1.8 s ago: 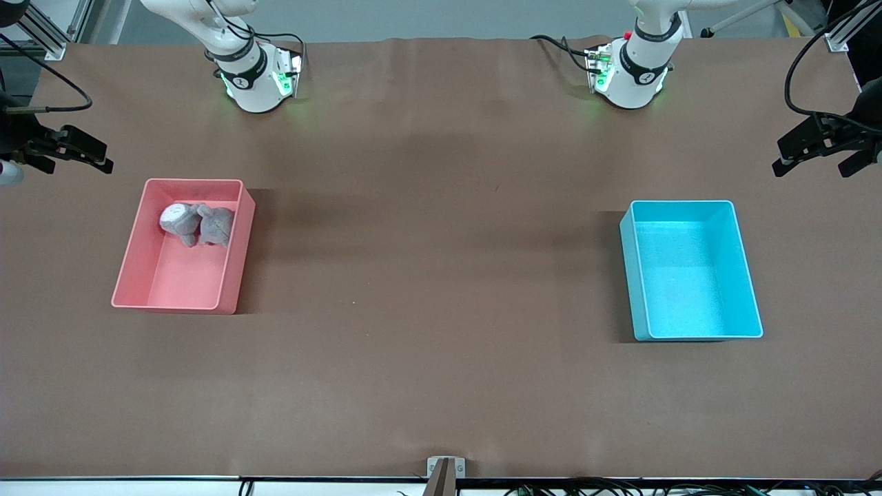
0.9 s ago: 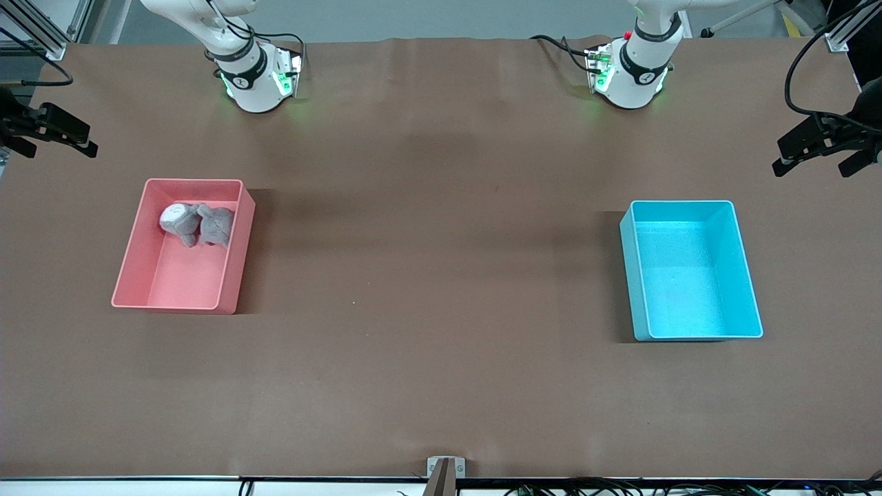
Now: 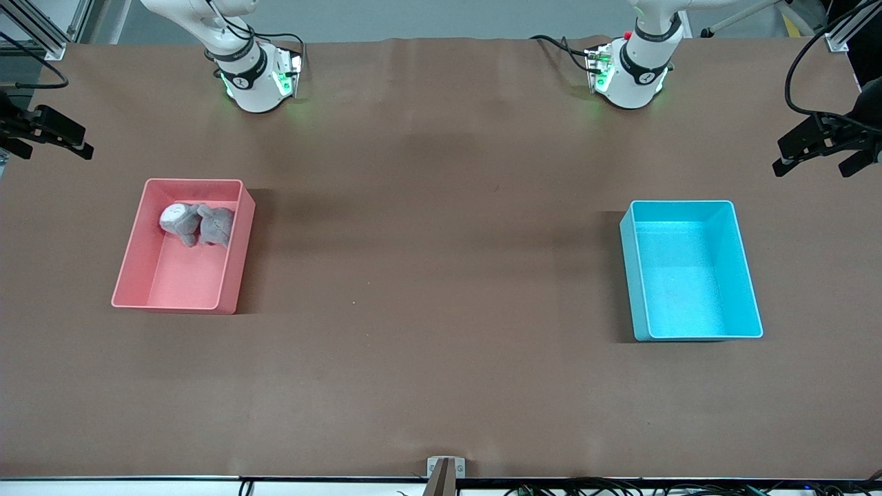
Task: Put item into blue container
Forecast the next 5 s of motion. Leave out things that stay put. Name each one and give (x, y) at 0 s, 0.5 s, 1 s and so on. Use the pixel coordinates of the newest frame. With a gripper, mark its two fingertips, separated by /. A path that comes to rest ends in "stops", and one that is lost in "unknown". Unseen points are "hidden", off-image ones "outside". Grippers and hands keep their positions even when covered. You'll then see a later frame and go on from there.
robot's right gripper: (34, 154)/(90, 155) (17, 168)/(74, 169) (49, 202)/(102, 202) (69, 208)/(119, 209) (107, 220)/(148, 224) (129, 215)/(165, 221) (145, 210)/(177, 222) (147, 212)/(178, 228) (158, 208)/(187, 225) (165, 210)/(192, 227) (170, 209)/(196, 227)

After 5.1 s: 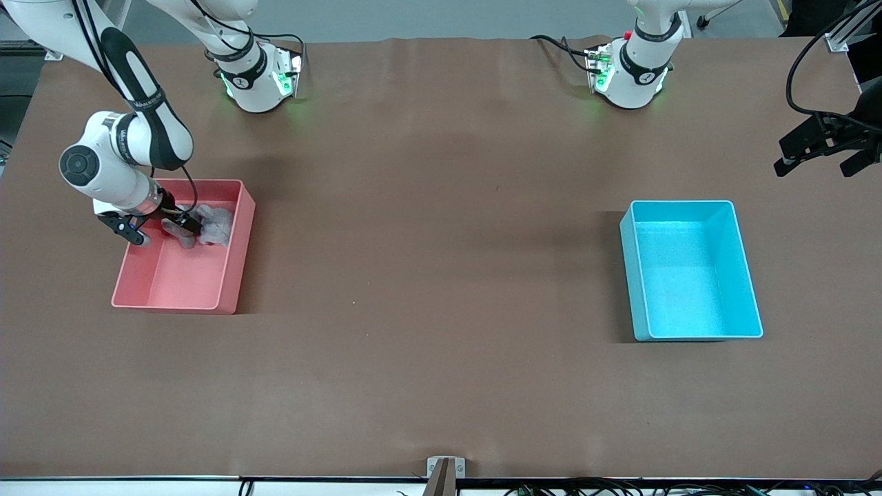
white and gray plush toy: (181, 223) (182, 225) (182, 225) (182, 226) (178, 223) (174, 223) (193, 223) (276, 226) (396, 238) (432, 249) (463, 259)
robot's left gripper: (779, 172)/(840, 172) (779, 172)/(841, 172) (780, 172)/(841, 172) (780, 172)/(841, 172) (780, 172)/(841, 172) (781, 172)/(842, 172) (780, 172)/(842, 172) (780, 172)/(841, 172) (781, 172)/(842, 172) (777, 171)/(836, 170) (731, 176)/(783, 178)
robot's right gripper: (171, 209)/(197, 227) (174, 209)/(199, 227) (176, 212)/(198, 227) (180, 216)/(194, 225) (179, 215)/(188, 222) (177, 215)/(187, 223) (187, 211)/(198, 220) (274, 215)/(282, 225) (394, 227)/(399, 238) (453, 246)/(457, 257) (464, 249)/(469, 260)

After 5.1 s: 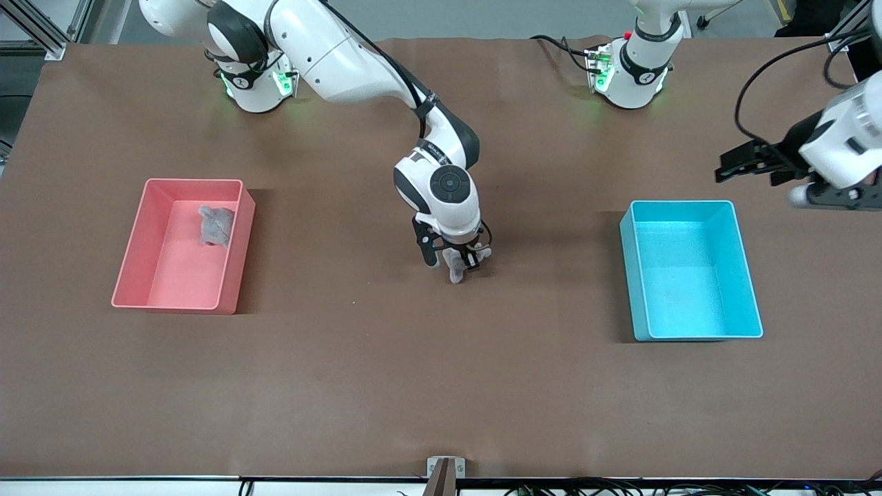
white and gray plush toy: (463, 260) (462, 262) (462, 262) (462, 262) (462, 262) (462, 262) (462, 262) (462, 263) (462, 265) (516, 265) (583, 264)
robot's left gripper: (719, 178)/(769, 181) (649, 211)/(696, 213) (583, 243)/(627, 244) (509, 250)/(551, 248) (454, 249)/(492, 245) (445, 258)/(481, 254) (441, 262)/(476, 258) (441, 260)/(474, 257) (452, 263)/(463, 261) (463, 269)/(472, 267) (536, 264)/(546, 261)
robot's right gripper: (464, 247)/(470, 263) (453, 246)/(466, 277) (409, 251)/(431, 283) (317, 253)/(351, 278) (210, 241)/(249, 253) (166, 236)/(201, 241) (182, 225)/(213, 229) (197, 225)/(226, 228) (203, 221)/(232, 225) stops

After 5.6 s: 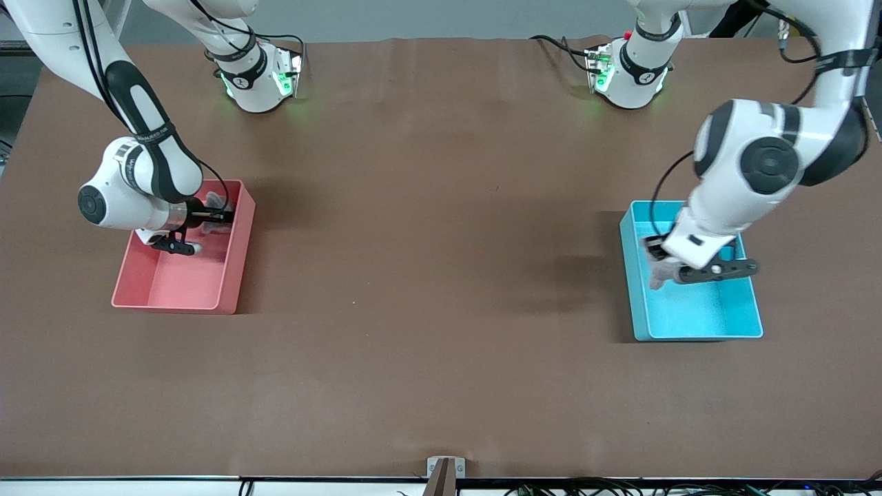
white and gray plush toy: (666, 263) (689, 269) (683, 270) (678, 268) (678, 273) stops
gray plush toy: (215, 215) (217, 210) (210, 213) (181, 217) (220, 221) (289, 234) (364, 253) (423, 269) (440, 274) (445, 279) (450, 282)
robot's left gripper: (660, 258)/(671, 257) (696, 264)/(706, 264) (681, 270)/(691, 270) (675, 266)/(685, 266) (673, 268)/(701, 267) (669, 254)/(712, 254) (623, 249)/(667, 249) (566, 252)/(609, 249) (544, 275)/(585, 272) (540, 281)/(581, 279) (539, 281)/(580, 279)
robot's right gripper: (216, 213)/(239, 217) (223, 208)/(240, 211) (225, 212)/(230, 213) (197, 217)/(198, 217) (223, 218)/(225, 219) (305, 234)/(307, 236) (388, 253)/(390, 254) (431, 270)/(432, 272) (442, 277)/(446, 281) (445, 268)/(461, 288) (448, 269)/(469, 294)

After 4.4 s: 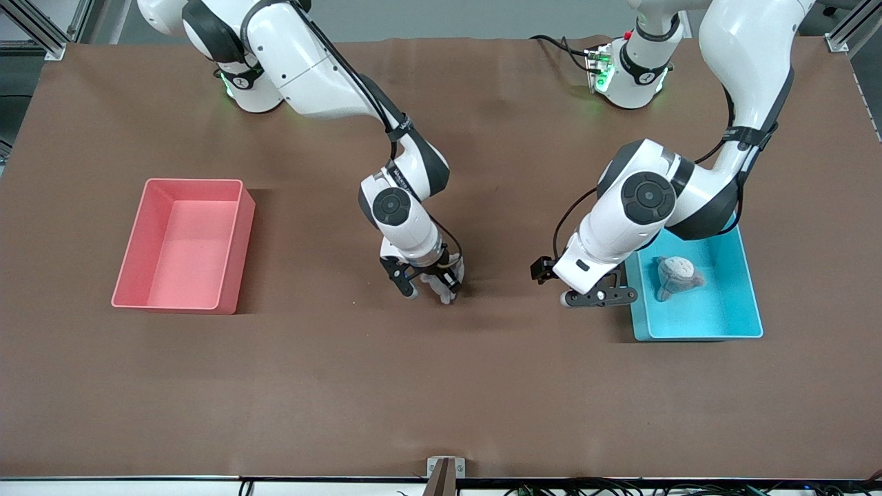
gray plush toy: (444, 278) (450, 282) (448, 278) (445, 277) (445, 277) (445, 277) (445, 277) (445, 277) (446, 279) (457, 289) (516, 290)
robot's left gripper: (541, 281)/(582, 278) (539, 281)/(580, 279) (539, 281)/(579, 279) (513, 284)/(553, 278) (472, 279)/(511, 272) (440, 277)/(475, 265) (425, 280)/(459, 269) (424, 279)/(457, 268) (433, 282)/(455, 275) (441, 288)/(450, 284) (499, 290)/(509, 286)
robot's right gripper: (443, 272)/(455, 288) (450, 268)/(470, 293) (430, 267)/(453, 294) (330, 272)/(369, 287) (183, 277)/(230, 280) (74, 254)/(124, 256) (51, 248)/(100, 251) (43, 249)/(93, 253) (49, 239)/(99, 242) (41, 209)/(91, 212) (35, 181)/(85, 184)

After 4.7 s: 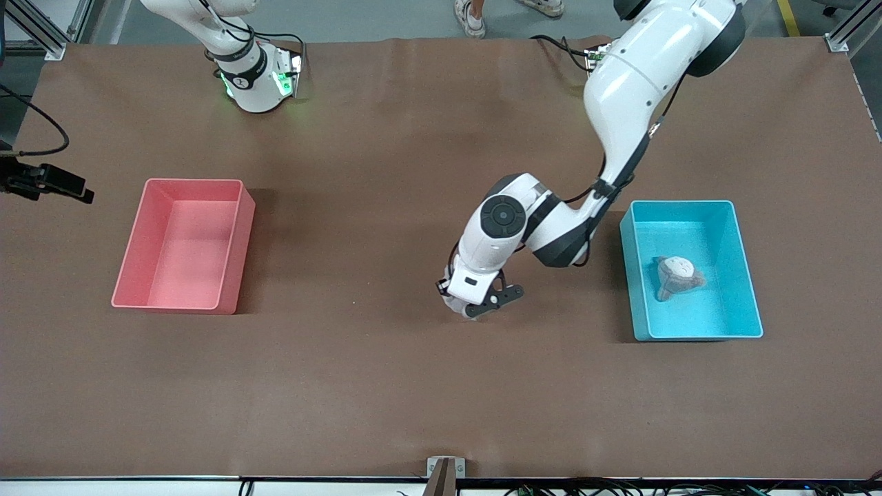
gray plush toy: (463, 293) (544, 288) (625, 282) (676, 272) (679, 256) (670, 256) (657, 253) stops
robot's left gripper: (454, 293)/(463, 290) (531, 284)/(542, 280) (634, 274)/(644, 274) (681, 268)/(692, 271) (679, 256)/(691, 259) (670, 253)/(698, 261) (688, 255)/(731, 265) (731, 232)/(783, 240) (764, 206)/(824, 209) (767, 196)/(828, 199) (777, 195)/(839, 197)
robot's right gripper: (41, 195)/(90, 198) (33, 179)/(82, 182) (34, 179)/(84, 181) (33, 176)/(85, 177) (27, 167)/(79, 168) (24, 168)/(77, 169) (22, 166)/(75, 167) (16, 164)/(71, 164) (14, 160)/(69, 161) stops

